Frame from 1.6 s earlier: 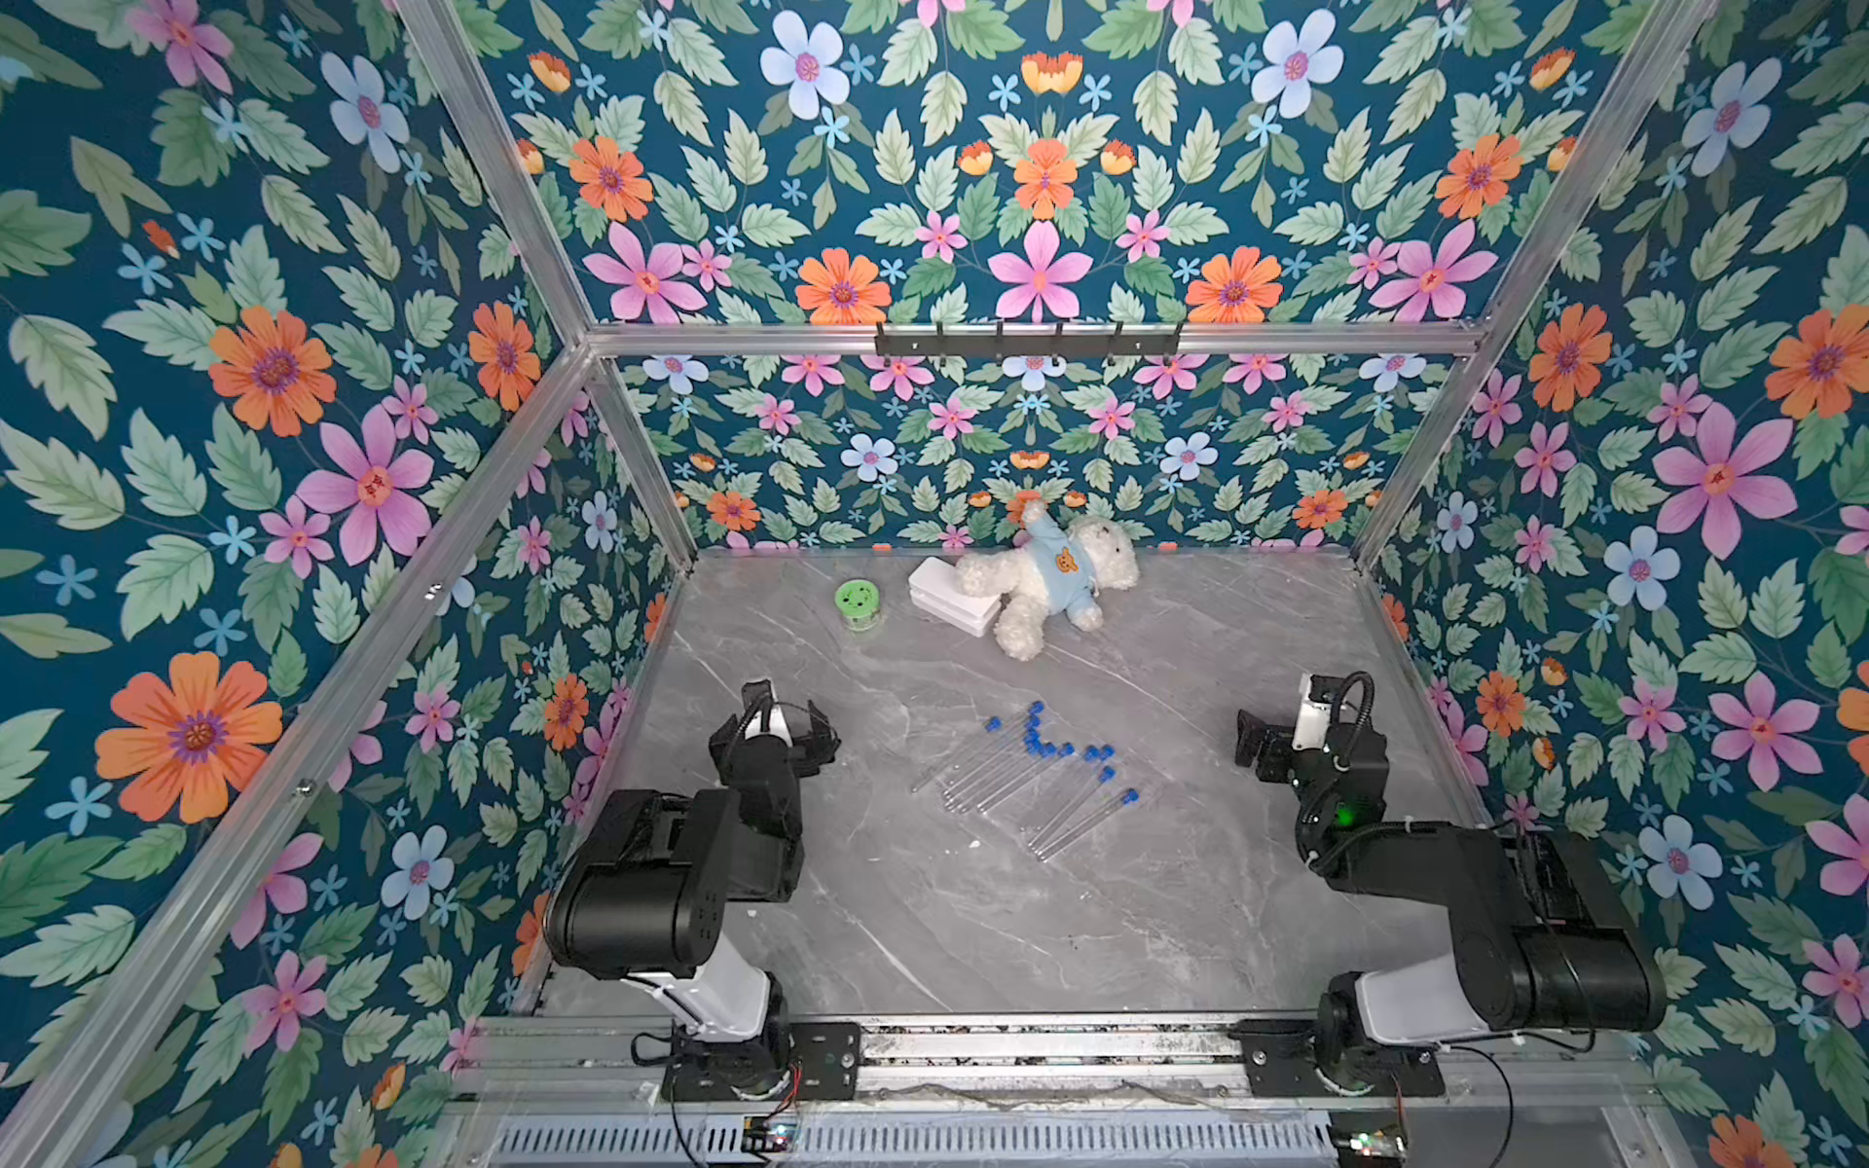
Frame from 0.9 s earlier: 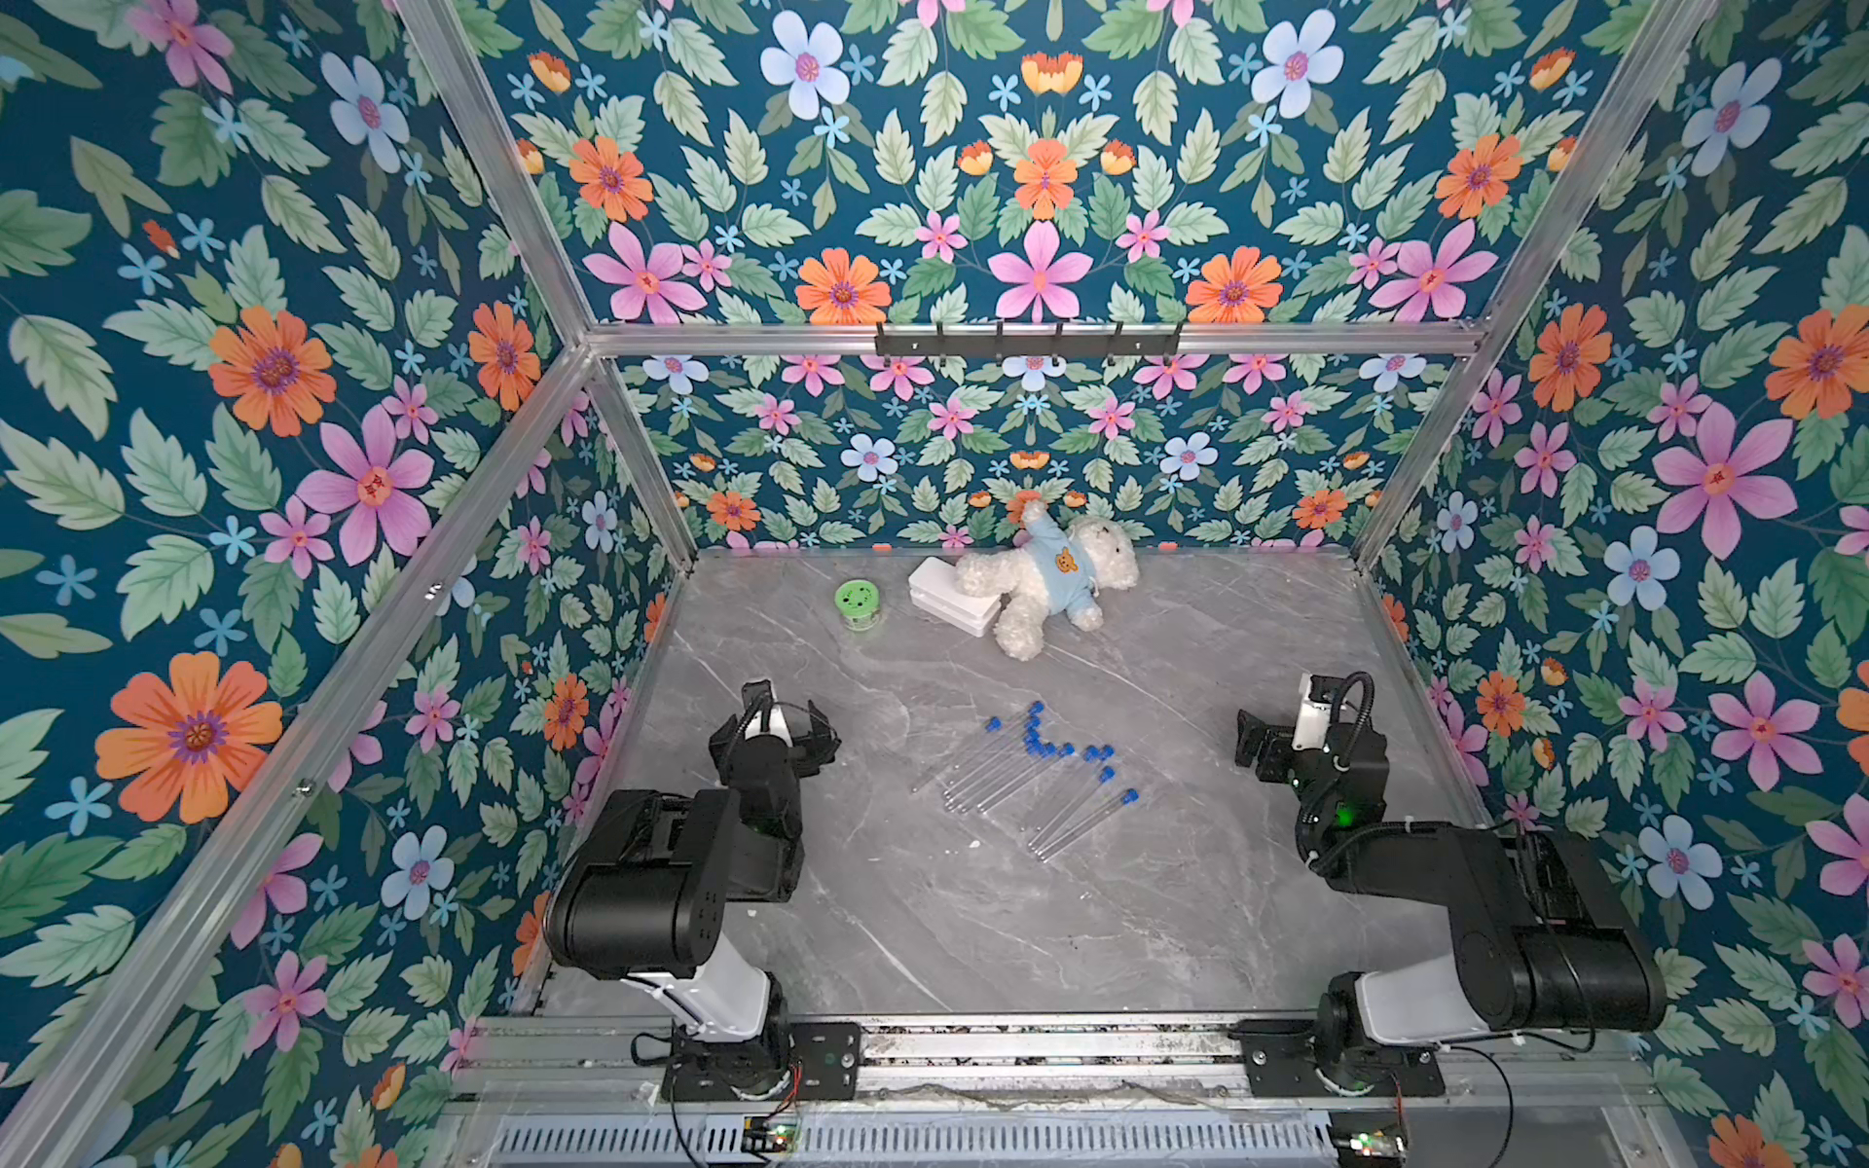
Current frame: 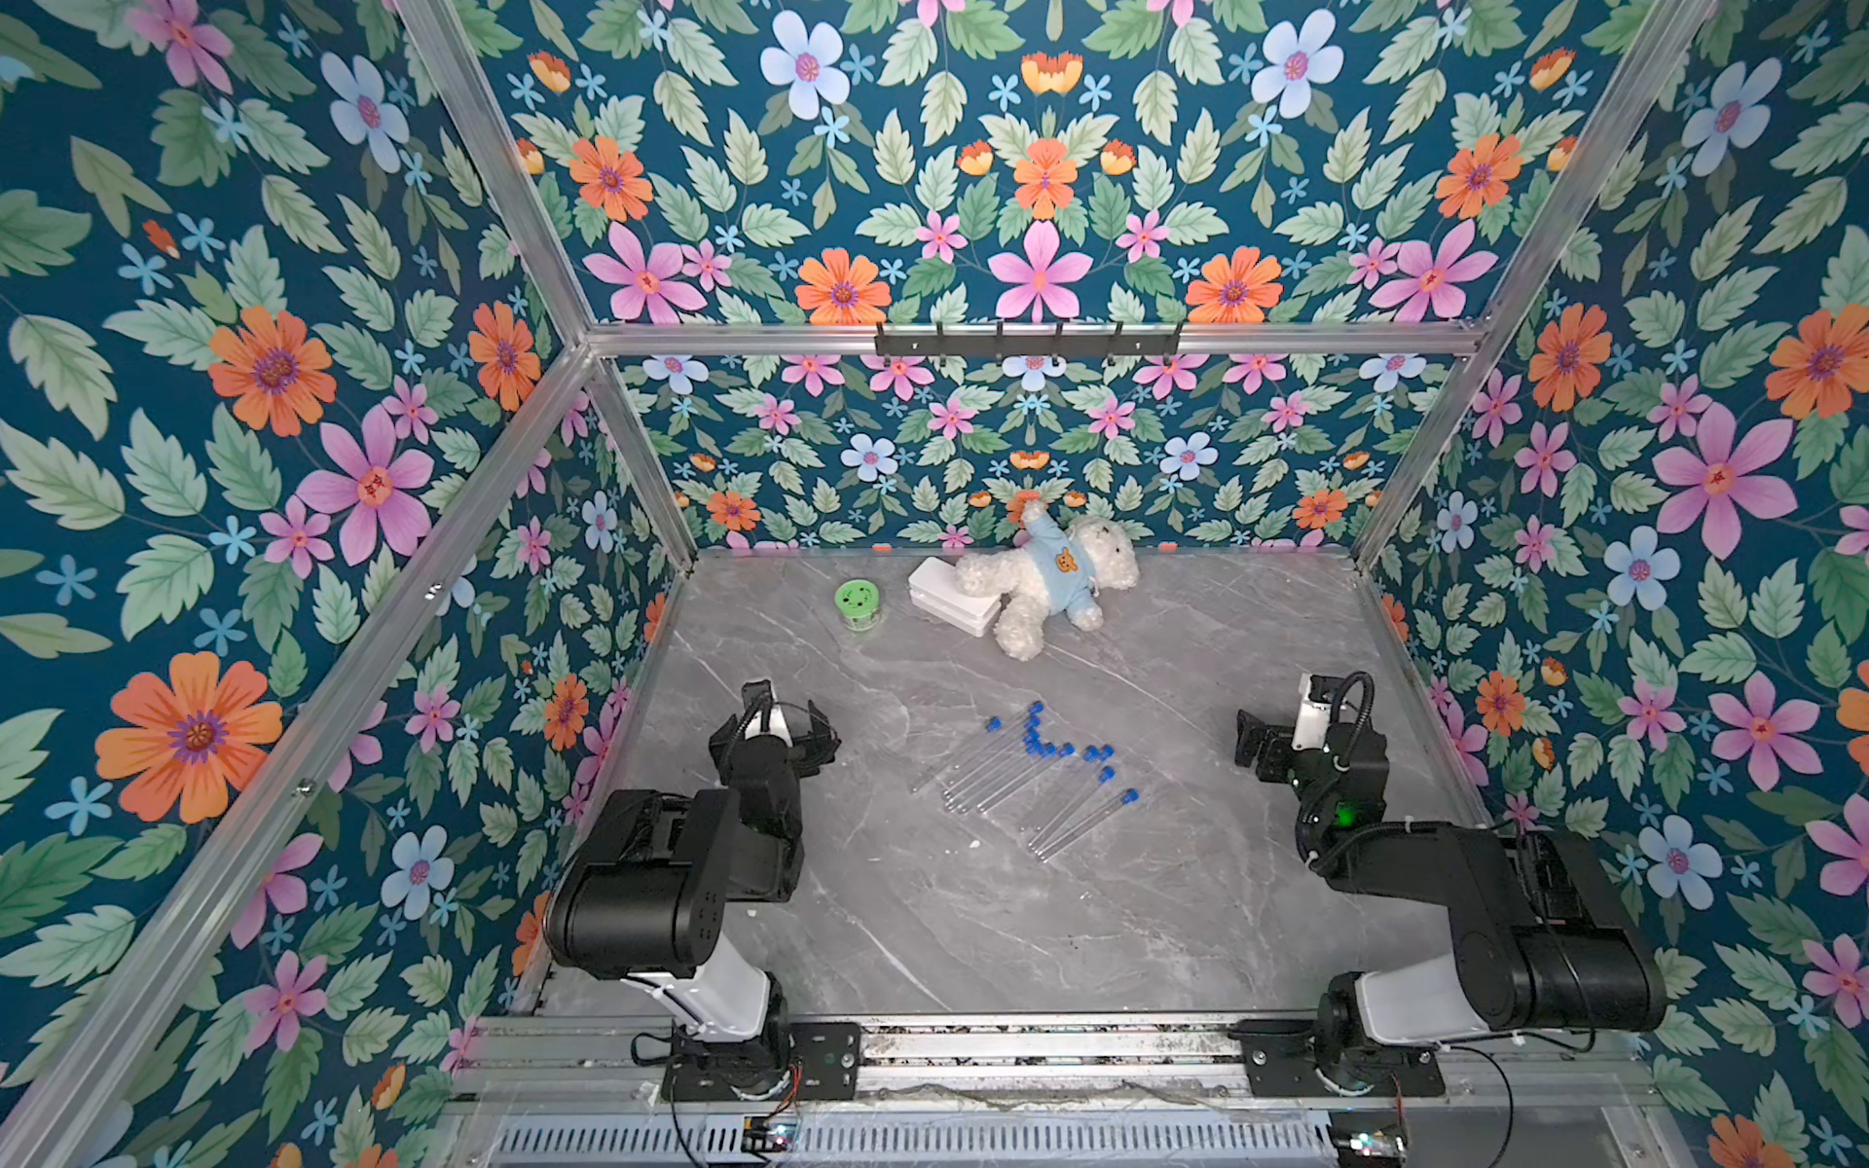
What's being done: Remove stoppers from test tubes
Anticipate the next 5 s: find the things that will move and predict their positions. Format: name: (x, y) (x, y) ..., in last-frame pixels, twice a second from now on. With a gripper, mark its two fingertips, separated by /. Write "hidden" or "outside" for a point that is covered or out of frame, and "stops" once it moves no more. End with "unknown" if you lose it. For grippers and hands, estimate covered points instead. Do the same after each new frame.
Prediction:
clear test tube: (1080, 829) (1080, 829) (1080, 829) (1080, 829) hidden hidden hidden hidden (1080, 829) (1069, 832) (1037, 813)
robot's left gripper: (736, 716)/(806, 703) (721, 699)/(794, 683) (828, 674)/(902, 675) (1011, 755)/(1070, 802) (1075, 799)/(1111, 843) (1102, 806)/(1124, 836) (1097, 810)/(1114, 834) (1094, 819)/(1105, 835) (1092, 825)/(1099, 835) (1086, 831)/(1092, 839) (1030, 816)/(1037, 825)
robot's right gripper: (1242, 715)/(1308, 719) (1244, 697)/(1314, 701) (1242, 677)/(1310, 688) (1207, 728)/(1248, 757) (1231, 738)/(1269, 772) (1262, 741)/(1301, 777) (1266, 741)/(1305, 778) (1265, 742)/(1304, 780) (1268, 742)/(1308, 780) (1254, 746)/(1288, 782) (1144, 743)/(1167, 758)

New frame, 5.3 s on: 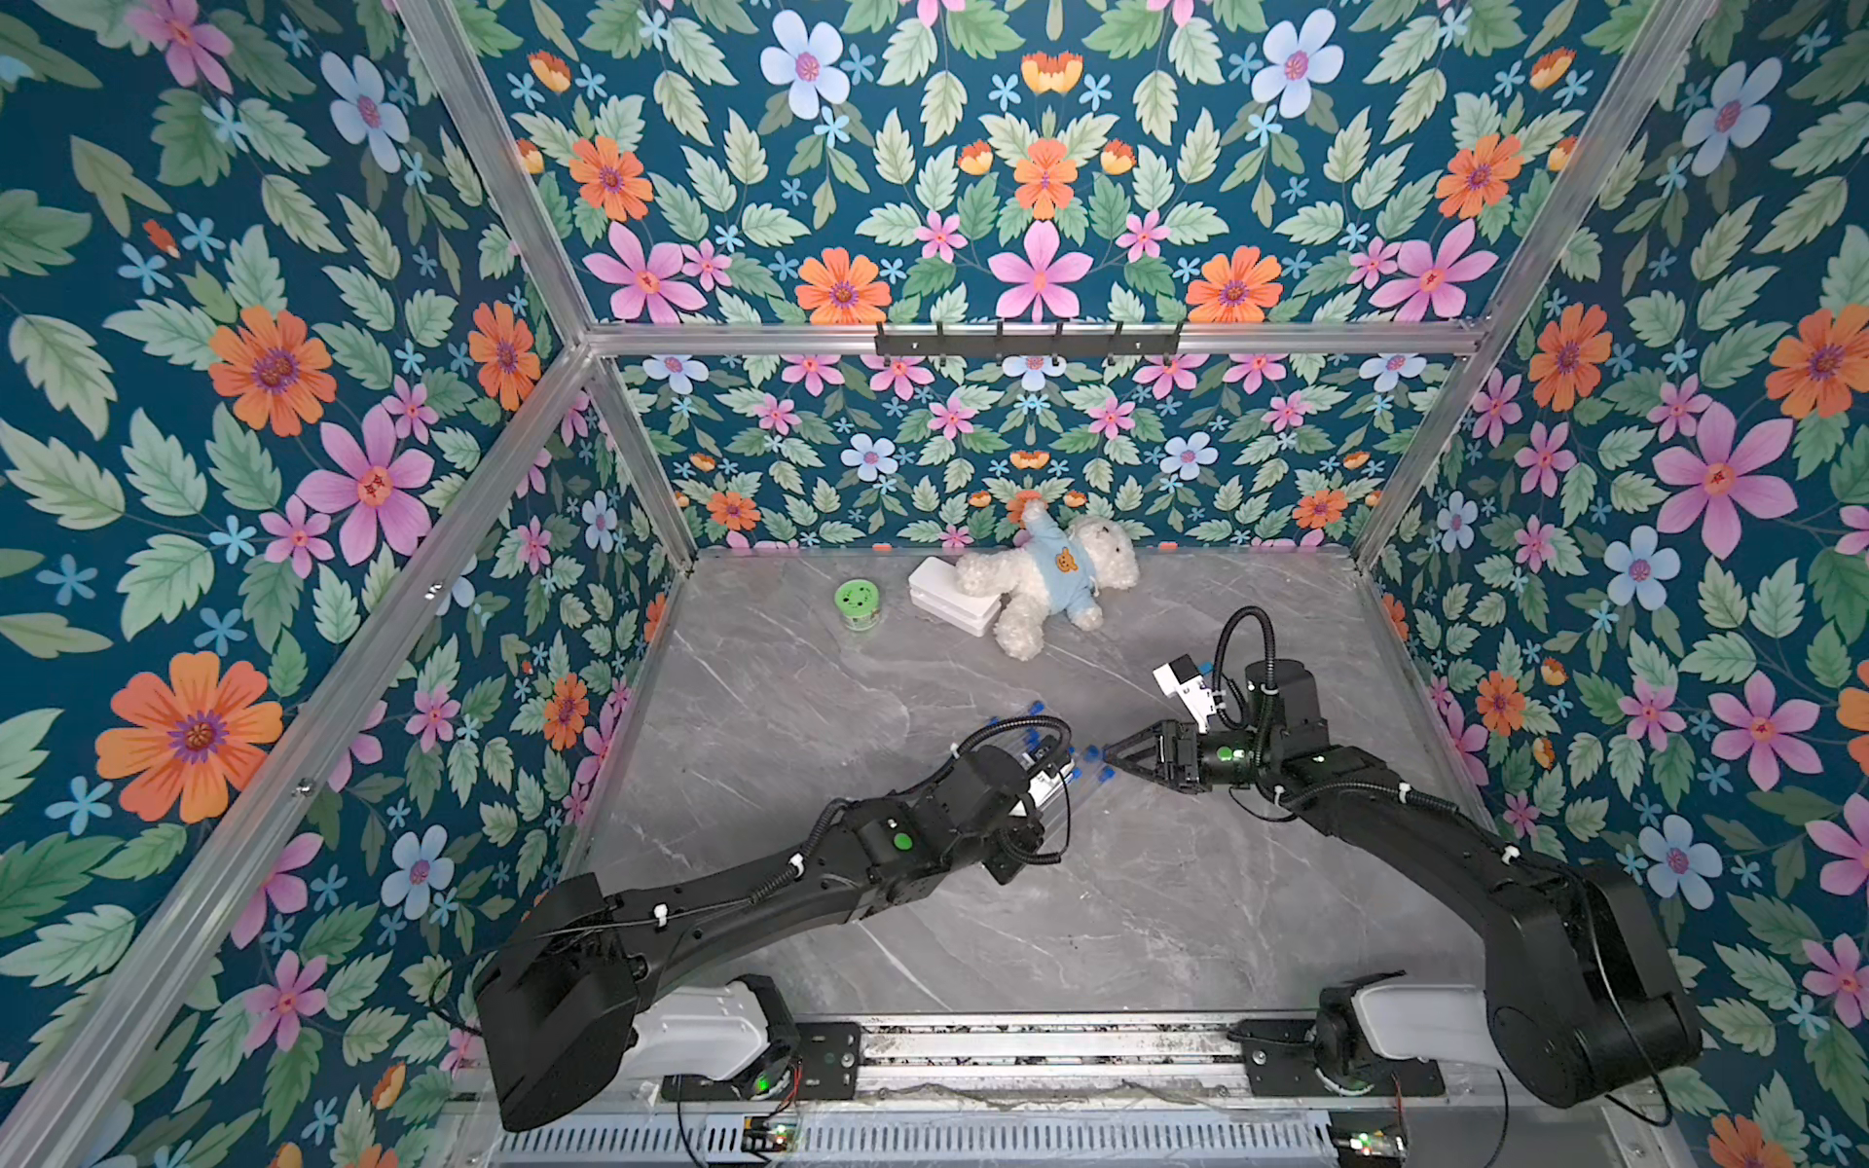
clear test tube: (1046, 788) (1051, 791) (1051, 793) (1051, 794) (1051, 794) (1053, 794) (1055, 794) (1047, 790) (1022, 790) (949, 798) (907, 793)
blue stopper: (1089, 753) (1092, 756) (1094, 758) (1095, 759) (1097, 759) (1098, 759) (1098, 759) (1100, 757) (1117, 759) (1155, 771) (1162, 781)
robot's left gripper: (1033, 809)/(1040, 817) (1037, 815)/(1044, 823) (1039, 819)/(1046, 827) (1041, 820)/(1047, 828) (1041, 820)/(1047, 828) (1041, 819)/(1047, 828) (1042, 815)/(1049, 823) (1039, 810)/(1045, 817) (1007, 812)/(1014, 819) (952, 782)/(959, 787) (909, 772)/(917, 776)
robot's right gripper: (1106, 755)/(1121, 762) (1083, 770)/(1094, 774) (1076, 777)/(1083, 779) (1073, 780)/(1078, 782) (1074, 781)/(1077, 783) (1076, 780)/(1077, 780) (1081, 776)/(1083, 776) (1095, 759)/(1098, 759) (1126, 753)/(1130, 754) (1160, 771)/(1164, 773) (1162, 778)/(1171, 783)

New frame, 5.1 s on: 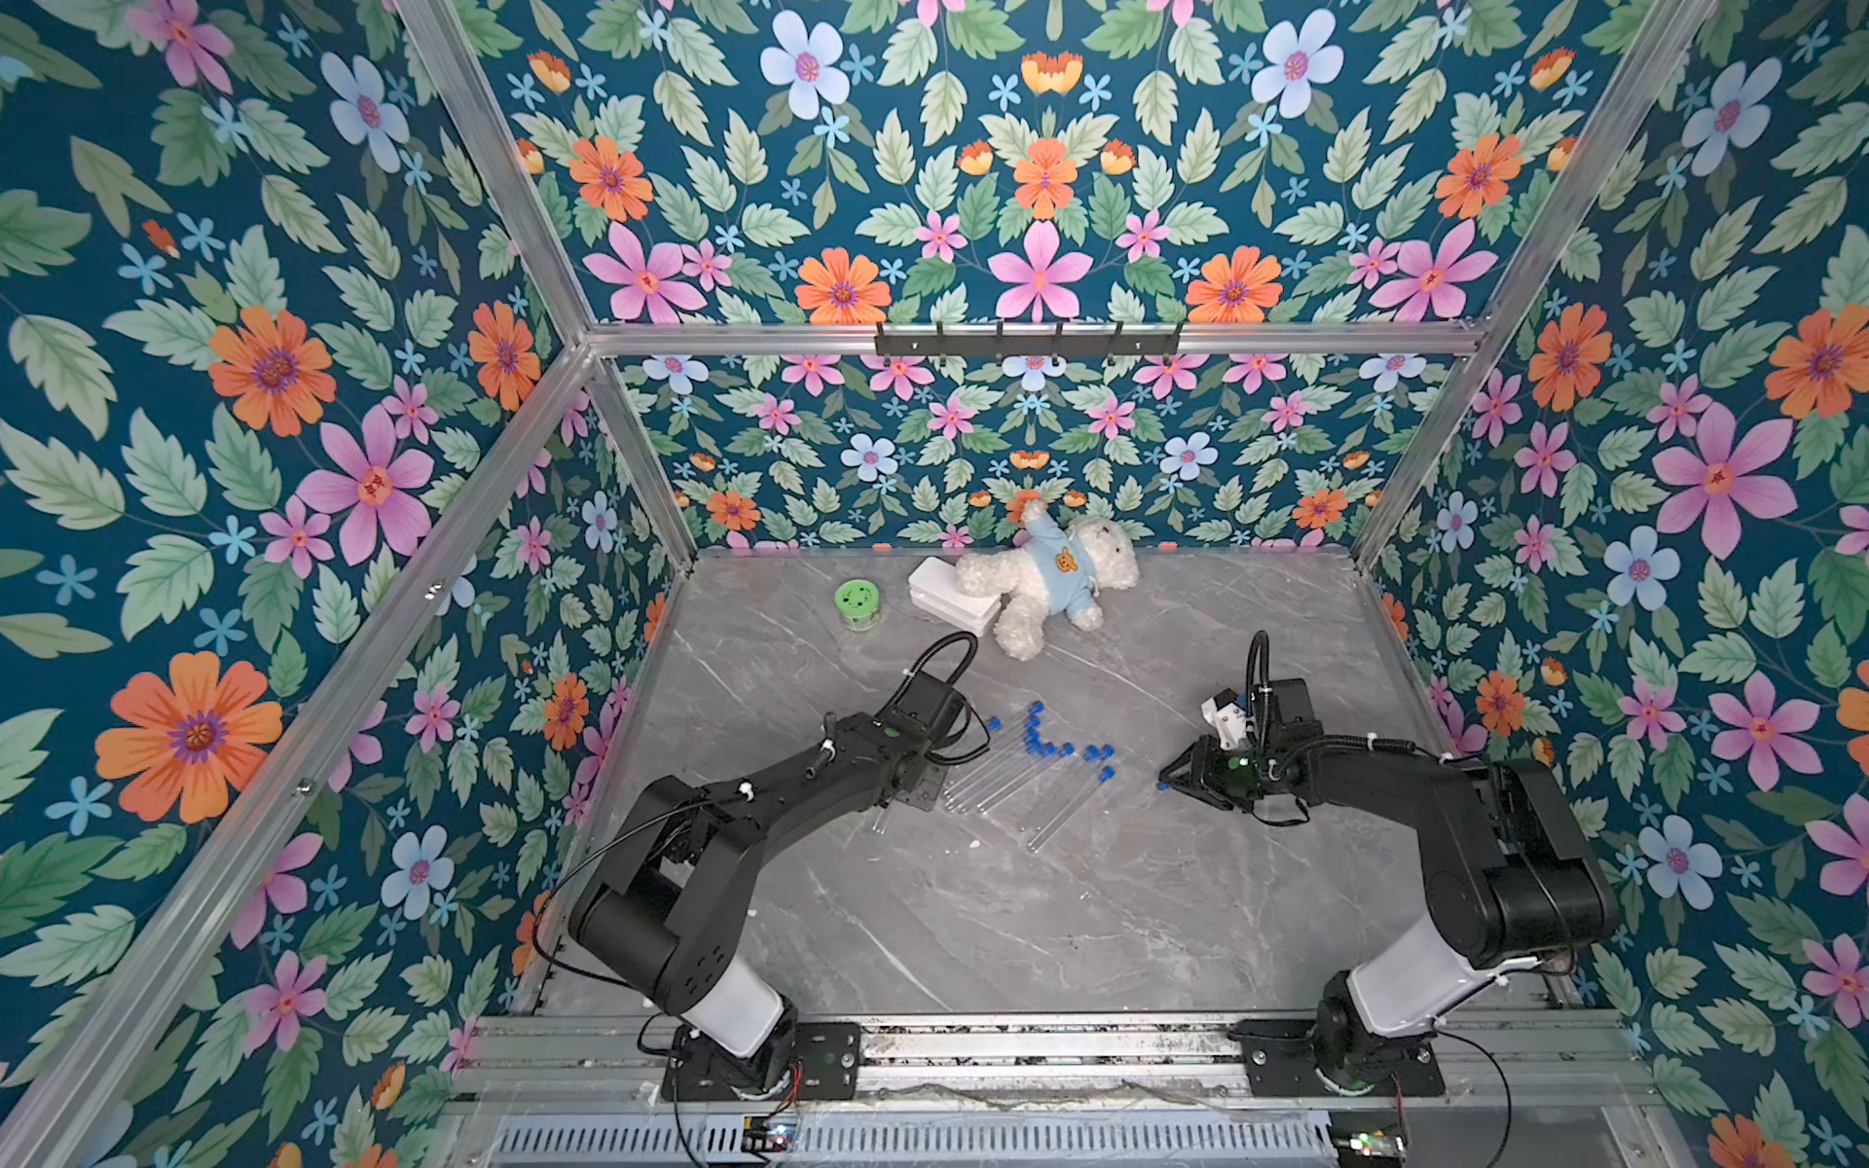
blue stopper: (1162, 783) (1171, 788) (1175, 801) (1178, 807) (1179, 815) (1177, 829) (1171, 835) (1177, 829) stops
robot's left gripper: (905, 772)/(914, 775) (889, 764)/(897, 767) (877, 766)/(885, 768) (873, 759)/(885, 761) (865, 752)/(894, 757) (924, 720)/(960, 735) (946, 732)/(976, 746) (944, 735)/(970, 748) (948, 737)/(967, 747) (953, 740)/(960, 744) (973, 745)/(981, 751)
robot's right gripper: (1162, 776)/(1173, 783) (1156, 767)/(1181, 779) (1123, 748)/(1167, 750) (1129, 738)/(1171, 736) (1133, 732)/(1176, 729) (1115, 724)/(1153, 722) (1112, 735)/(1148, 731) (1113, 733)/(1148, 728) (1113, 730)/(1149, 726) (1120, 724)/(1160, 724) (1115, 734)/(1150, 738)

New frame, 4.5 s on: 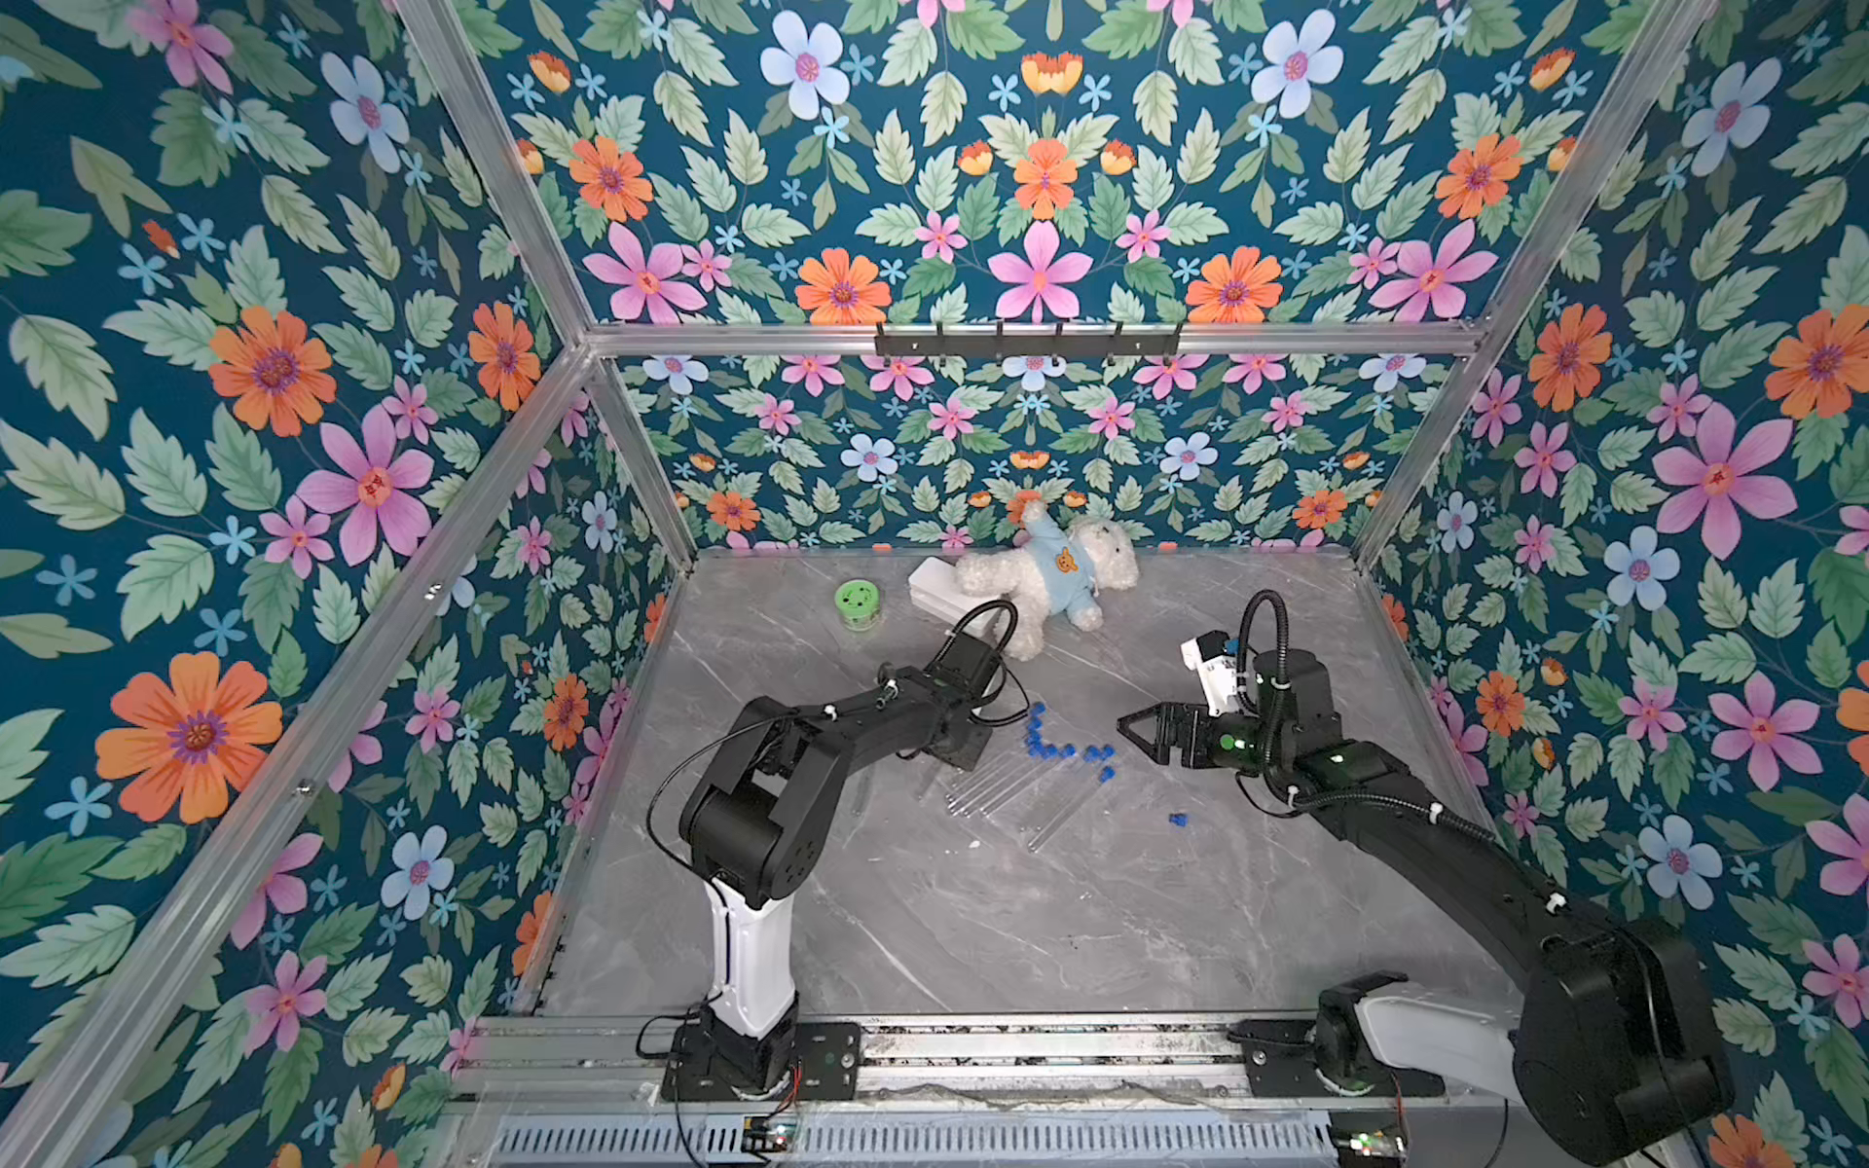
clear test tube: (949, 756) (985, 765) (1021, 774) (1057, 783) stops
robot's left gripper: (952, 740)/(960, 744) (973, 745)/(981, 751) (1022, 794)/(1029, 803) (1045, 801)/(1051, 809) (1052, 803)/(1057, 812) (1051, 804)/(1057, 813) (1051, 803)/(1056, 812) (1050, 803)/(1056, 812) (1048, 800)/(1054, 808) stops
robot's right gripper: (1120, 724)/(1160, 724) (1115, 734)/(1150, 738) (1088, 751)/(1107, 760) (1079, 763)/(1093, 773) (1079, 770)/(1088, 775) (1080, 773)/(1086, 777) (1079, 776)/(1084, 779) (1080, 776)/(1083, 777) (1083, 773)/(1085, 774) (1085, 763)/(1088, 763) (1094, 753)/(1096, 755)

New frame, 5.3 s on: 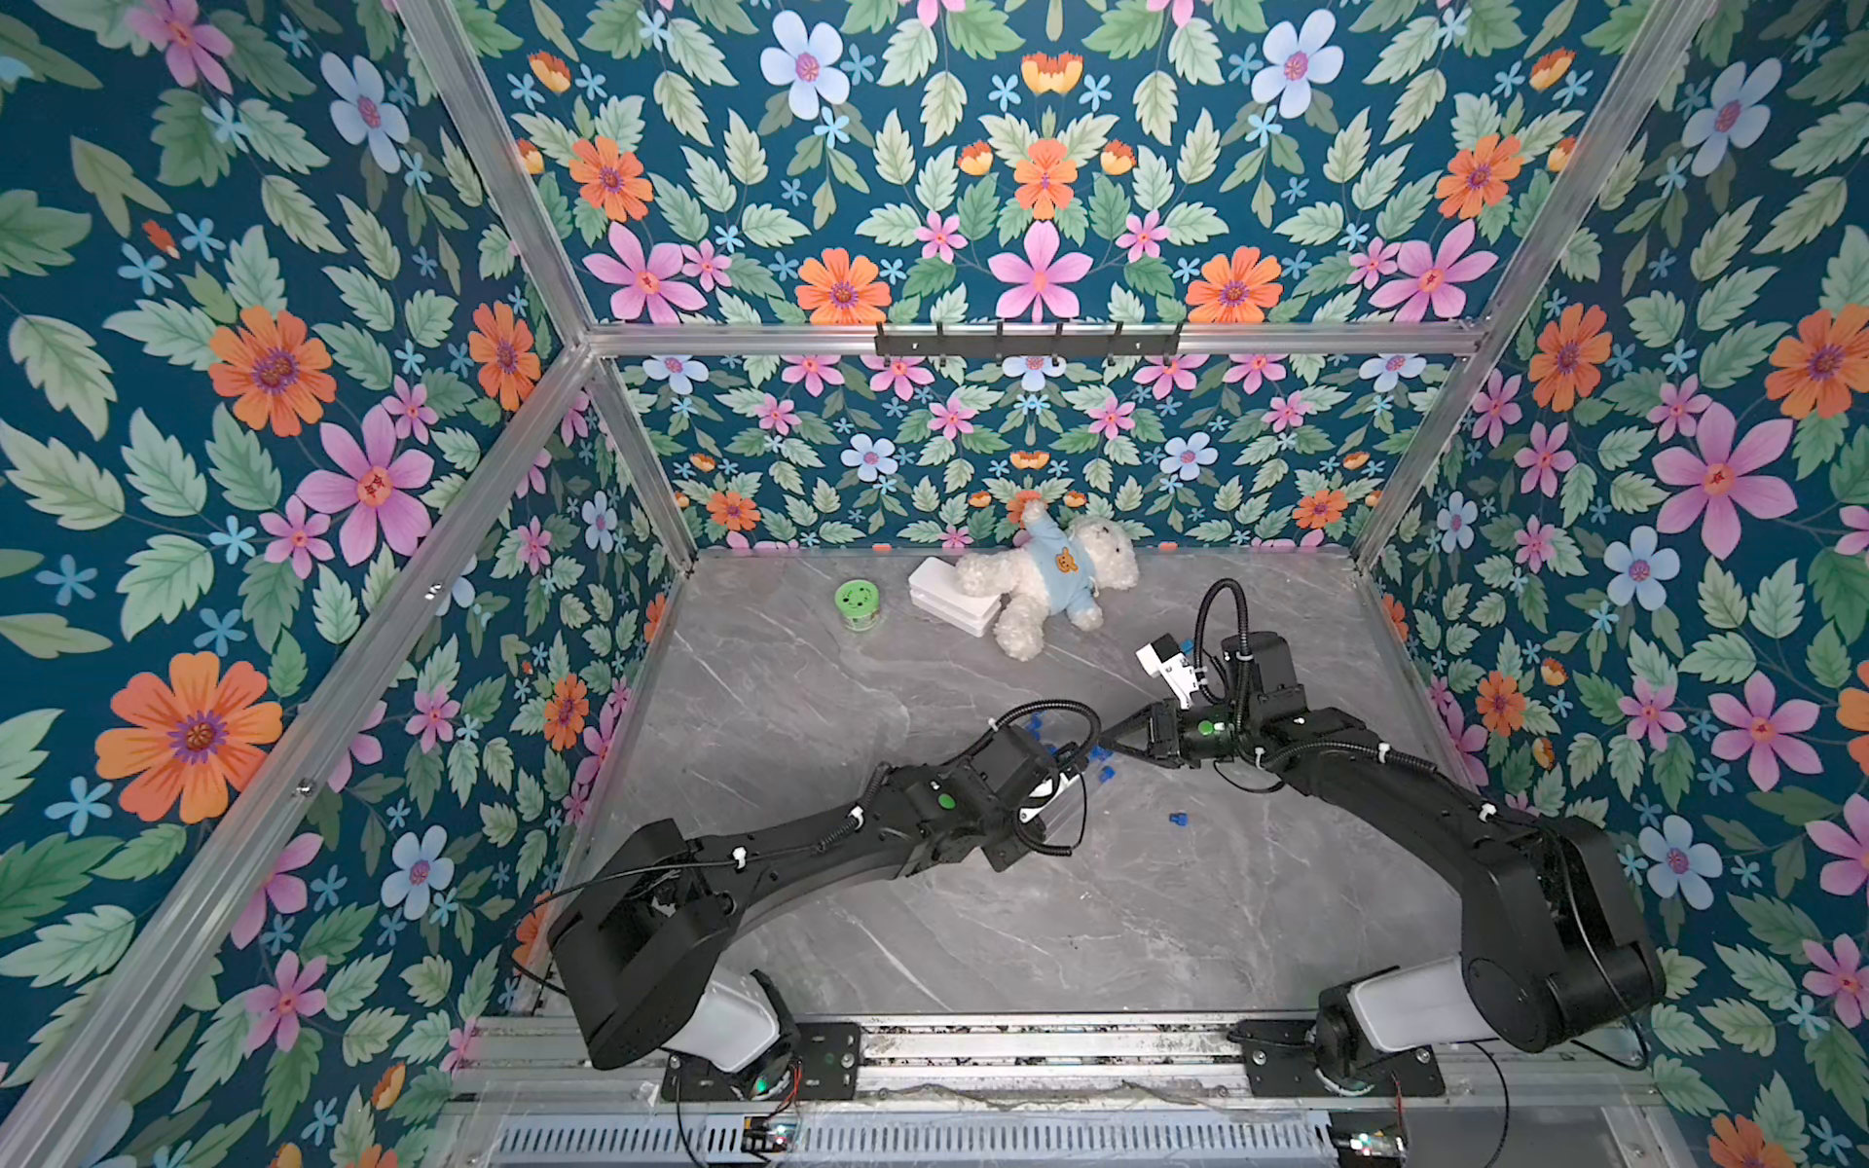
clear test tube: (1046, 785) (995, 779) (954, 768) hidden hidden hidden (914, 771) stops
blue stopper: (1104, 742) (1143, 760) (1163, 773) stops
robot's left gripper: (1024, 809)/(1030, 818) (995, 777)/(1002, 784) (949, 749)/(956, 754) (932, 749)/(940, 753) (927, 754)/(934, 758) (917, 755)/(925, 758) (911, 755)/(919, 758) (902, 752)/(924, 759) (930, 730)/(959, 744) (978, 728)/(1004, 747) (977, 725)/(999, 742)
robot's right gripper: (1101, 738)/(1104, 739) (1151, 747)/(1155, 749) (1165, 774)/(1170, 776) (1167, 778)/(1173, 783) (1166, 775)/(1179, 786) (1162, 751)/(1197, 769) (1150, 746)/(1194, 754) (1153, 740)/(1198, 745) (1153, 737)/(1202, 743) (1143, 754)/(1184, 758) (1142, 750)/(1181, 753)

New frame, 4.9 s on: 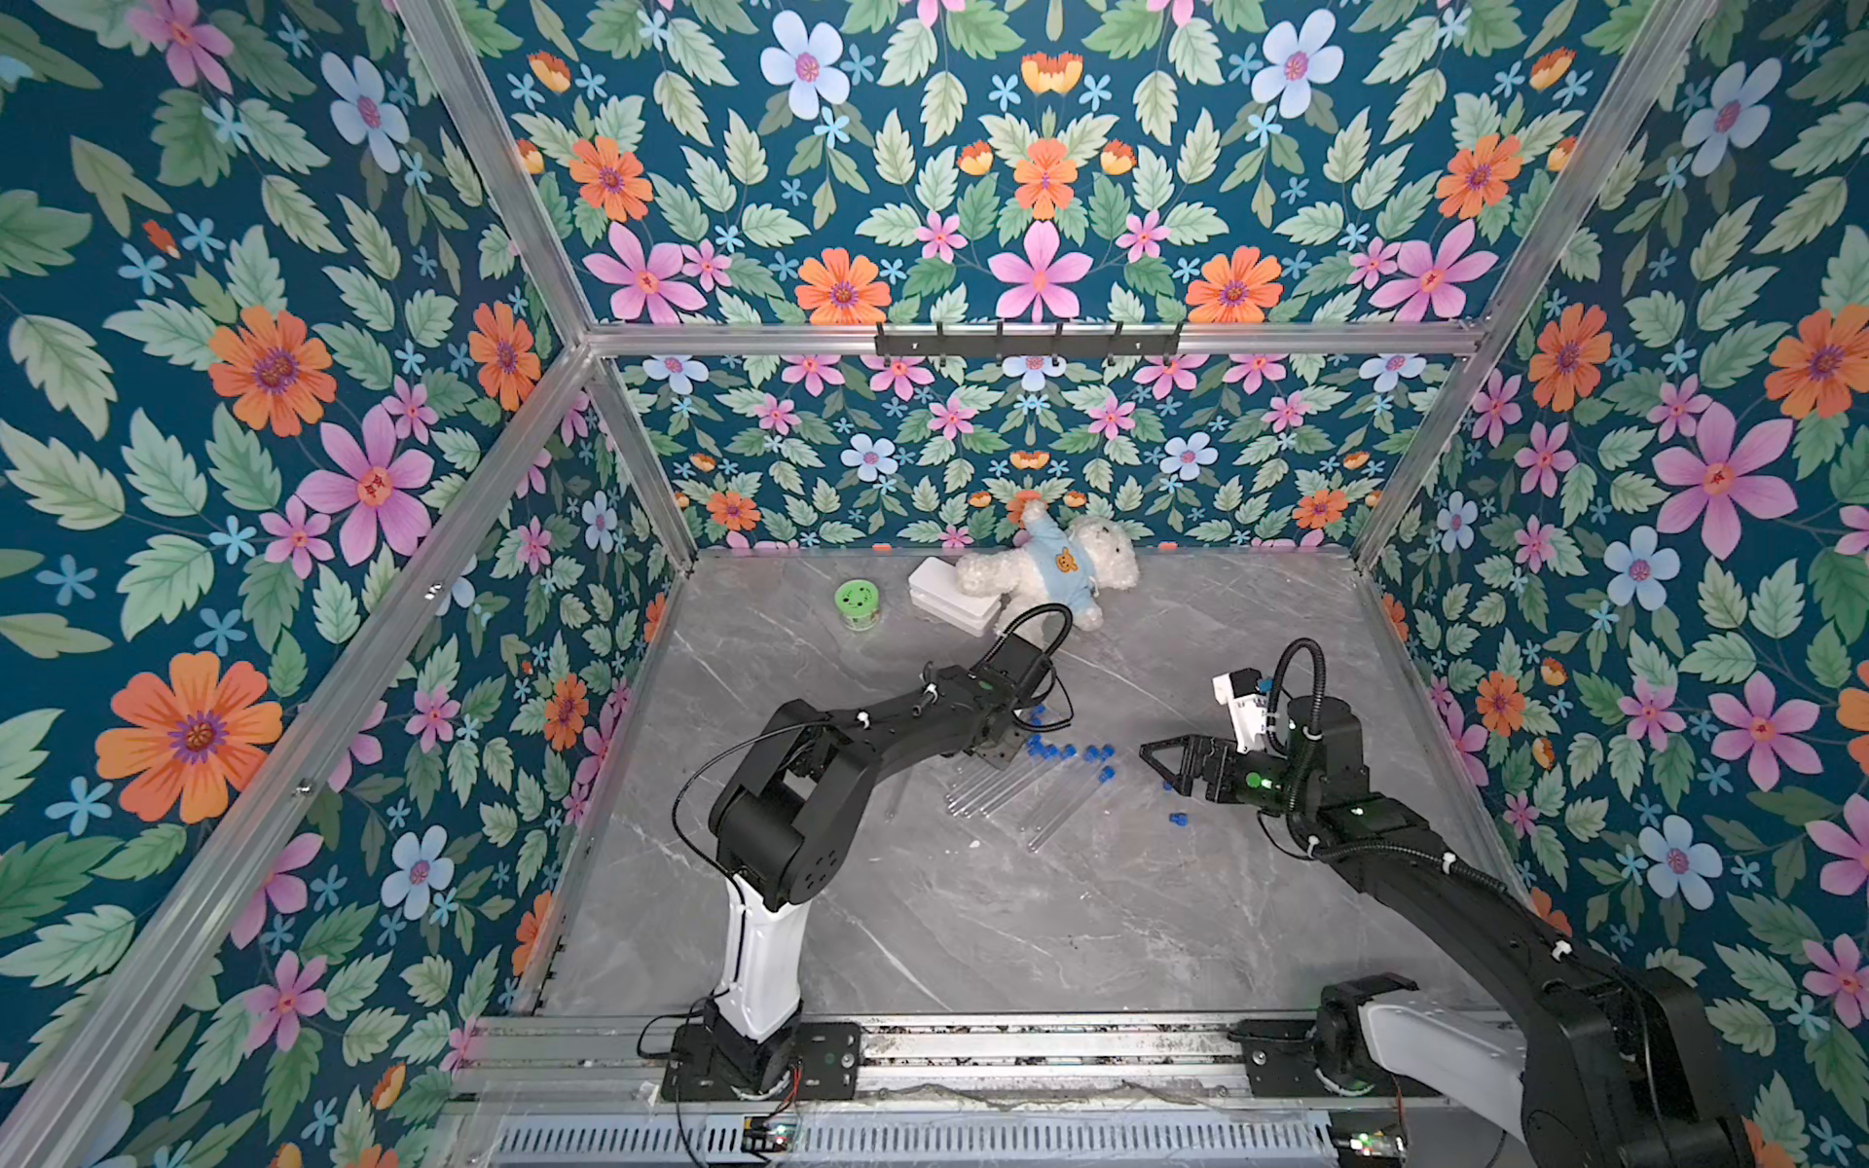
clear test tube: (993, 742) (993, 742) (993, 742) (989, 740) (994, 746) (1025, 764) (1054, 778) stops
blue stopper: (1037, 707) hidden hidden hidden hidden hidden (1097, 757) stops
robot's left gripper: (977, 724)/(1001, 741) (978, 726)/(999, 740) (990, 723)/(1004, 733) (994, 724)/(1001, 728) (981, 720)/(988, 725) (1028, 772)/(1034, 780) (1044, 798)/(1050, 806) stops
robot's right gripper: (1142, 751)/(1181, 754) (1142, 747)/(1181, 750) (1143, 746)/(1182, 748) (1144, 738)/(1183, 742) (1136, 737)/(1173, 744) (1118, 747)/(1139, 756) (1094, 764)/(1108, 769) stops

